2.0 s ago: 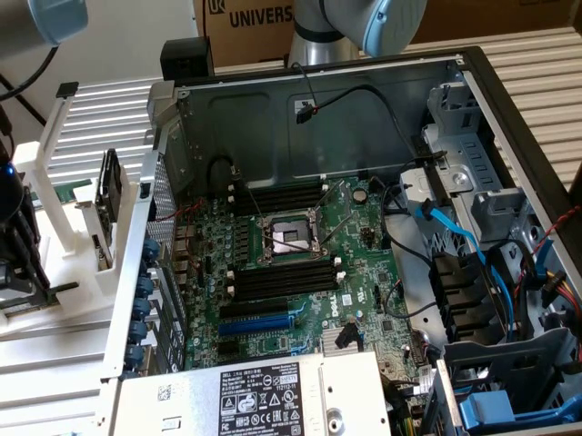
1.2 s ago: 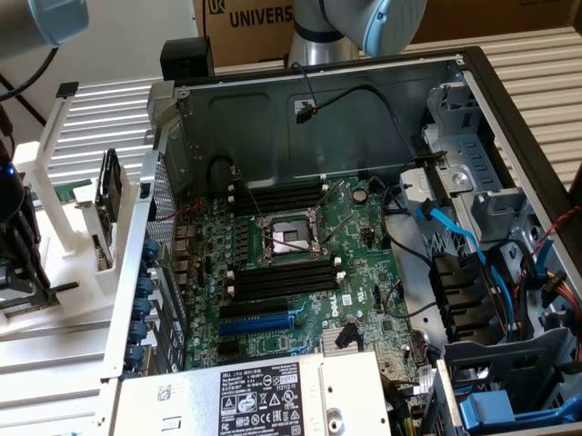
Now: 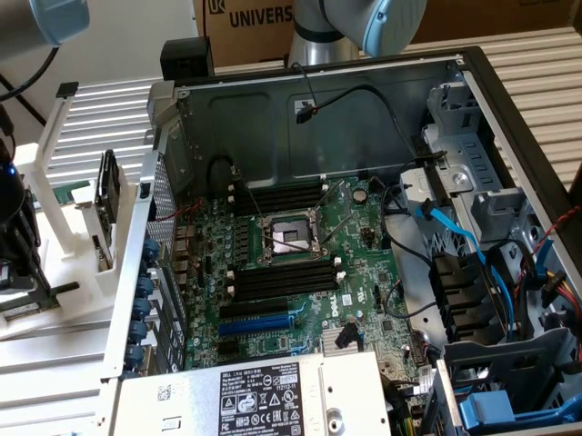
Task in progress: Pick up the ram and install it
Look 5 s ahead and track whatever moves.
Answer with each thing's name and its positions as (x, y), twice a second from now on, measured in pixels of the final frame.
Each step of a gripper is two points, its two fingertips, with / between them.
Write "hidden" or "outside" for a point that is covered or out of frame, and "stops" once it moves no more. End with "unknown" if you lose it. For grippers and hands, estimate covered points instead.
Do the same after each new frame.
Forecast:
green RAM stick: (25, 299) (25, 298) (22, 294) (18, 286) (11, 275) (7, 263) (4, 251) (2, 240) (0, 229) (0, 221) (0, 213)
black robot gripper: (41, 296)/(42, 291) (40, 294)/(41, 289) (37, 289)/(38, 285) (31, 282)/(32, 277) (22, 270)/(23, 265) (15, 258)/(16, 254) (10, 247)/(10, 242) (4, 235)/(4, 231) (0, 225)/(0, 220) (0, 217)/(0, 213) (0, 209)/(1, 204)

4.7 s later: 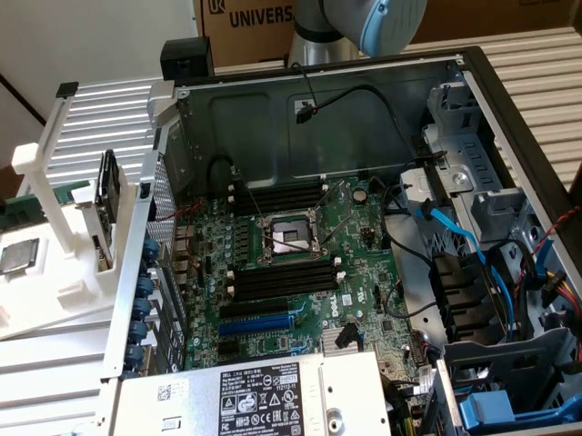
green RAM stick: (0, 218) (0, 210) (0, 202) (0, 194) (0, 186) (1, 177) (3, 167) (6, 155) (16, 144) (28, 133) (42, 123)
black robot gripper: (0, 214)/(0, 210) (1, 205)/(1, 201) (1, 196)/(2, 192) (2, 187)/(3, 183) (3, 178)/(4, 173) (8, 168)/(9, 163) (13, 158)/(14, 153) (19, 146)/(20, 142) (29, 135)/(30, 130) (43, 123)/(44, 119) (58, 113)/(59, 108)

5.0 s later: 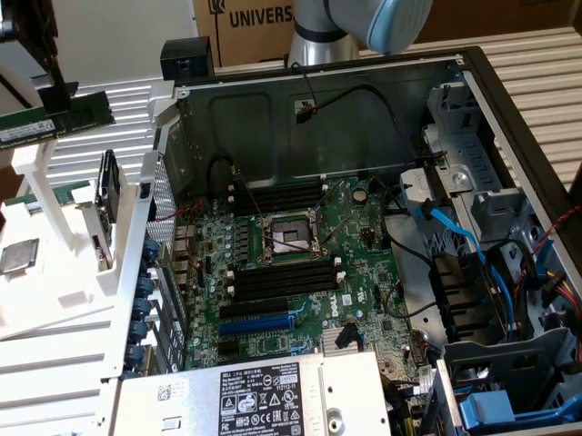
green RAM stick: (42, 123) (65, 114) (87, 106) (108, 104) (128, 102) (148, 100) (171, 98) (195, 96) (204, 96) (208, 98) (213, 99)
black robot gripper: (58, 113)/(59, 108) (81, 105)/(81, 100) (104, 97)/(104, 93) (124, 95)/(124, 91) (145, 93)/(145, 89) (165, 91)/(165, 87) (189, 89)/(189, 84) (213, 87)/(213, 83) (223, 87)/(223, 83) (227, 89)/(227, 84) (231, 91)/(231, 87)

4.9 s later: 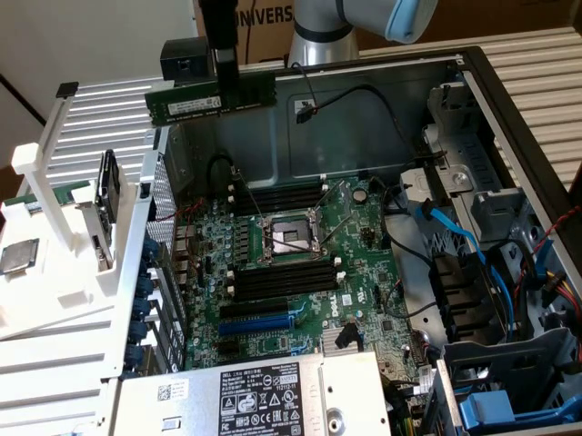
green RAM stick: (211, 99) (220, 100) (229, 102) (238, 103) (248, 106) (257, 112) (264, 119) (265, 122) (266, 124) (269, 127) (272, 130)
black robot gripper: (229, 91)/(229, 86) (238, 93)/(238, 88) (247, 95)/(247, 90) (256, 97)/(256, 92) (266, 99)/(266, 95) (275, 106)/(275, 101) (281, 112)/(281, 108) (281, 116)/(281, 111) (282, 119)/(282, 114) (285, 122)/(285, 118) (288, 125)/(288, 121)

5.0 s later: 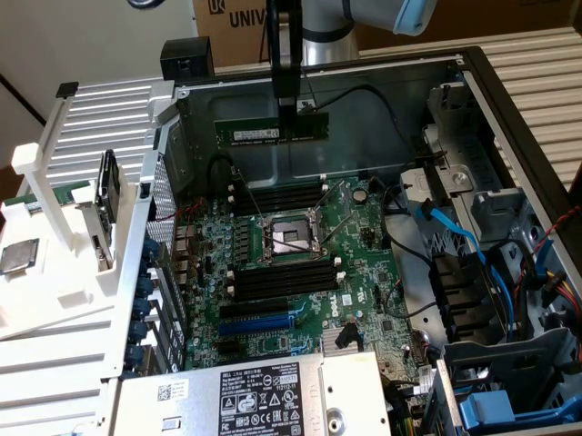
green RAM stick: (272, 130) (272, 131) (272, 131) (272, 132) (272, 133) (273, 139) (274, 146) (274, 151) (274, 155) (275, 159) (276, 168)
black robot gripper: (288, 125)/(288, 121) (288, 126)/(288, 121) (288, 127)/(288, 122) (288, 127)/(288, 123) (288, 129)/(288, 124) (289, 135)/(289, 131) (289, 143)/(289, 138) (290, 147)/(290, 142) (290, 150)/(290, 146) (291, 155)/(291, 151) (292, 165)/(292, 160)

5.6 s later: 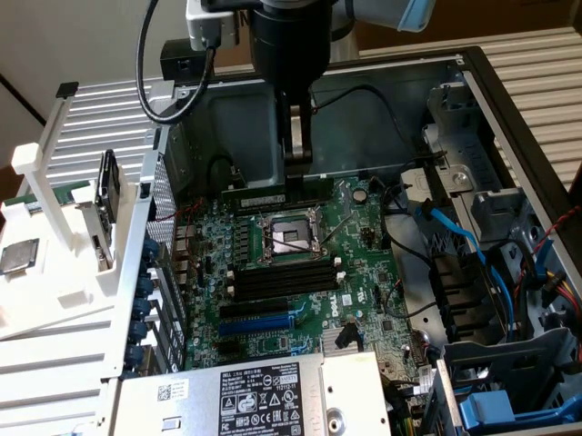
green RAM stick: (278, 196) (279, 206) (281, 213) (283, 219) (284, 228) (284, 238) (285, 244) (285, 249) (285, 255) (286, 259) (286, 262)
black robot gripper: (295, 193)/(295, 188) (295, 203)/(295, 198) (297, 211)/(297, 206) (298, 216)/(298, 212) (299, 226)/(299, 221) (300, 235)/(300, 231) (300, 241)/(300, 237) (301, 247)/(301, 242) (302, 252)/(302, 247) (302, 257)/(302, 252) (302, 260)/(302, 255)

